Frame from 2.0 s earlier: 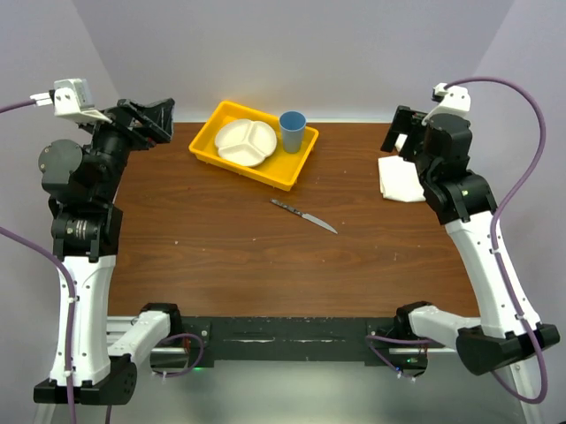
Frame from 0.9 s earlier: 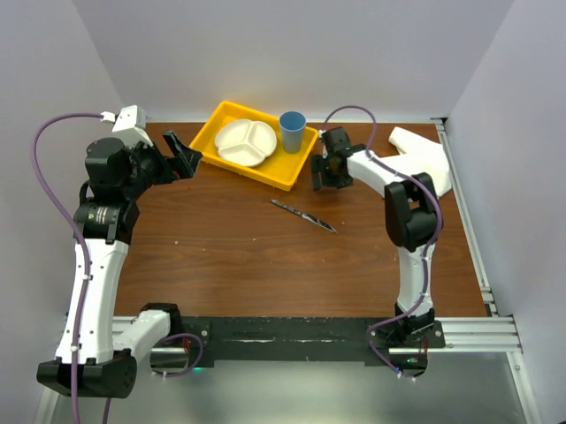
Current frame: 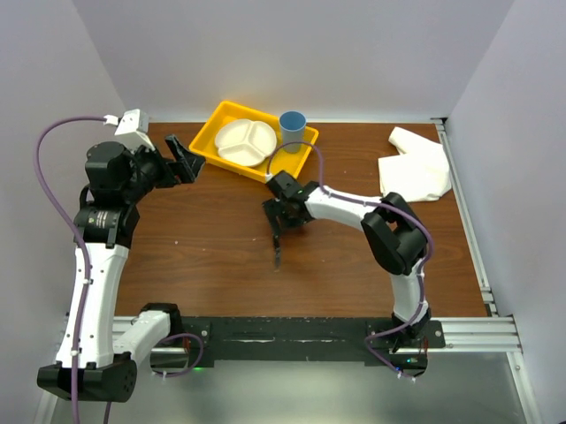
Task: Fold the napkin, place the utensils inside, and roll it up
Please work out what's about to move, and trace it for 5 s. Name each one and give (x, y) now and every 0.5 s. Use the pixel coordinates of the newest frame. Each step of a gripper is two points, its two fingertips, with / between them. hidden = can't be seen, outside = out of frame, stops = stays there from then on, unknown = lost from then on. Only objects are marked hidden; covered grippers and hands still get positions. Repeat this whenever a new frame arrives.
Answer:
steel knife: (276, 235) (258, 236) (258, 235) (258, 235) hidden hidden (258, 235) (258, 235) hidden hidden hidden
white cloth napkin: (417, 168) (417, 168) (417, 168) (417, 169) (370, 192) (364, 195) (370, 193) (377, 194) (345, 215) (313, 235) (301, 243)
robot's left gripper: (174, 161)/(203, 158) (182, 166)/(209, 164) (202, 178)/(223, 176) (222, 183)/(243, 183) (286, 223)/(306, 233) (307, 228)/(329, 237) (342, 173)/(342, 173) (349, 138)/(349, 138) (334, 101)/(334, 101) (321, 164)/(321, 164) (325, 150)/(325, 150)
robot's right gripper: (278, 231)/(300, 221) (322, 187)/(347, 185) (368, 181)/(387, 181) (384, 185)/(384, 185) (343, 213)/(343, 213) (352, 217)/(352, 217) (388, 179)/(388, 179) (442, 158)/(442, 158) (469, 129)/(469, 129) (367, 179)/(381, 179) (347, 236)/(355, 237)

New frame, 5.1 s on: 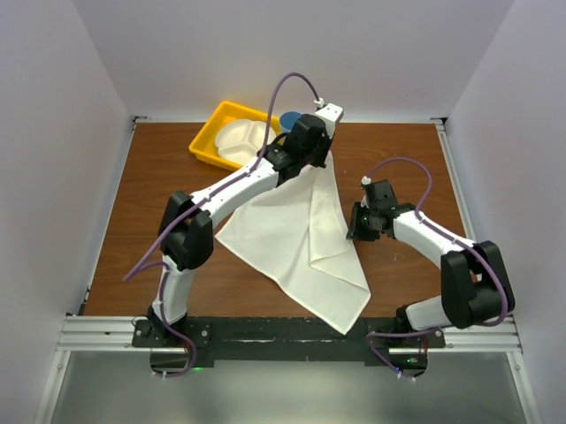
white cloth napkin: (301, 243) (300, 243) (301, 243) (301, 243) (301, 243) (311, 236) (319, 230) (320, 232) stops
robot's right gripper: (347, 236)/(353, 237) (340, 240)/(346, 241) (344, 239)/(350, 240) (343, 243)/(354, 244) (350, 245)/(350, 245) (368, 213)/(369, 213) (362, 227)/(365, 227) (356, 233)/(364, 233) (356, 233)/(364, 233) (353, 236)/(364, 238) (355, 240)/(363, 243)

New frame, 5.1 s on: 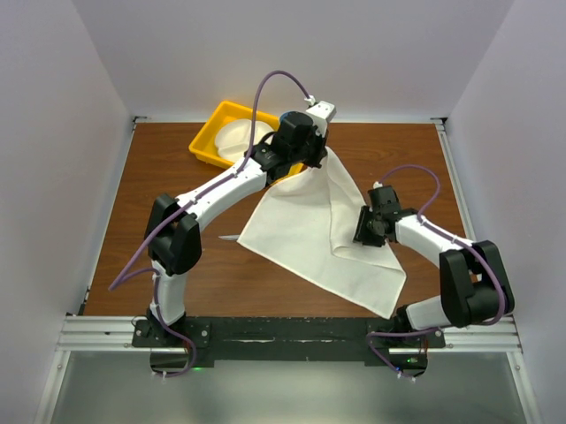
white cloth napkin: (322, 235) (320, 232) (327, 230) (348, 220) (361, 212) (365, 216) (374, 226) (379, 231) stops
robot's left gripper: (325, 152)/(325, 152) (324, 154)/(324, 154) (322, 152)/(322, 152) (326, 149)/(337, 153) (309, 142)/(329, 150) (330, 231)/(332, 232) (359, 254)/(360, 255) (358, 261)/(366, 267) (304, 214)/(317, 219) (292, 212)/(306, 216) (290, 210)/(304, 214)
robot's right gripper: (354, 240)/(362, 242) (362, 237)/(362, 237) (411, 175)/(411, 175) (443, 147)/(443, 147) (397, 151)/(420, 154) (381, 195)/(402, 201) (389, 187)/(411, 195) (366, 194)/(390, 204) (353, 193)/(369, 202) (351, 197)/(354, 199) (322, 163)/(325, 164)

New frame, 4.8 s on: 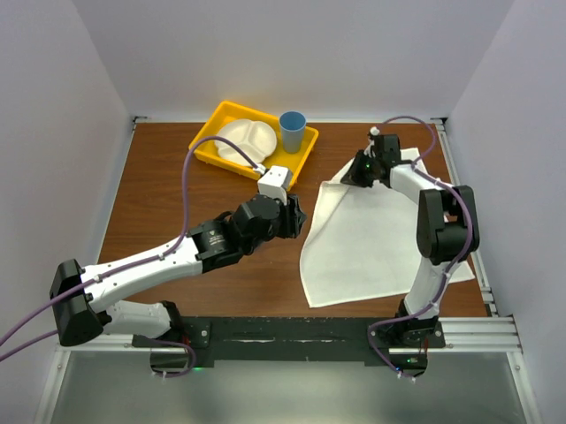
robot's left gripper: (291, 211)/(304, 214) (293, 215)/(307, 219) (331, 230)/(339, 234) (340, 229)/(350, 233) (343, 222)/(354, 228) (312, 169)/(332, 180) (240, 197)/(263, 203) (252, 219)/(274, 224) (249, 219)/(271, 224) (320, 202)/(332, 207) (331, 196)/(339, 200)
robot's right gripper: (341, 181)/(343, 182) (322, 156)/(339, 161) (382, 168)/(396, 173) (390, 181)/(406, 187) (411, 190)/(429, 199) (348, 178)/(377, 180) (327, 263)/(348, 260) (316, 271)/(328, 269) (322, 245)/(347, 247) (403, 234)/(418, 245) (415, 241)/(428, 255)

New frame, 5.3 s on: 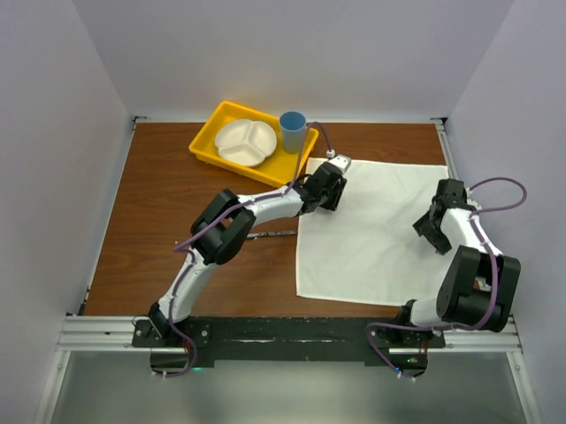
white cloth napkin: (380, 232) (380, 232) (381, 232) (381, 232) (381, 232) (381, 232) (382, 232) (382, 232) (387, 226) (397, 216) (404, 211)
robot's left gripper: (329, 197)/(338, 201) (330, 196)/(338, 199) (330, 196)/(342, 202) (249, 153)/(273, 158) (196, 187)/(223, 187) (209, 188)/(235, 188) (212, 184)/(239, 185) (213, 181)/(239, 182) (225, 194)/(250, 197) (254, 200)/(274, 206) (258, 190)/(279, 197)
robot's right gripper: (422, 235)/(437, 250) (426, 228)/(441, 244) (413, 209)/(435, 225) (306, 255)/(332, 247) (287, 306)/(301, 292) (292, 299)/(304, 289) (295, 299)/(303, 292) (304, 290)/(304, 290) (346, 224)/(346, 224) (416, 189)/(416, 189) (427, 184)/(427, 184)

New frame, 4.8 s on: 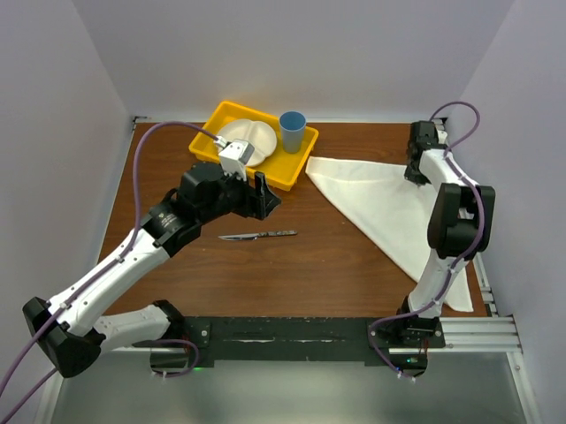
white cloth napkin: (402, 211) (405, 210) (406, 210) (408, 210) (410, 208) (411, 206) (413, 204) (414, 203) (414, 203) (414, 204) (403, 218)
robot's left gripper: (258, 192)/(279, 199) (261, 191)/(282, 198) (266, 191)/(286, 198) (270, 192)/(291, 199) (274, 191)/(294, 198) (276, 192)/(295, 199) (278, 193)/(297, 200) (281, 194)/(299, 200) (284, 193)/(303, 199) (304, 186)/(320, 189) (319, 180)/(334, 183)
robot's right gripper: (421, 183)/(421, 183) (438, 174)/(438, 174) (436, 176)/(436, 176) (443, 175)/(444, 175) (449, 170)/(449, 170) (448, 171)/(448, 171) (451, 168)/(451, 168) (449, 169)/(449, 169) (425, 166)/(447, 174) (378, 190)/(390, 193) (356, 215)/(369, 218)

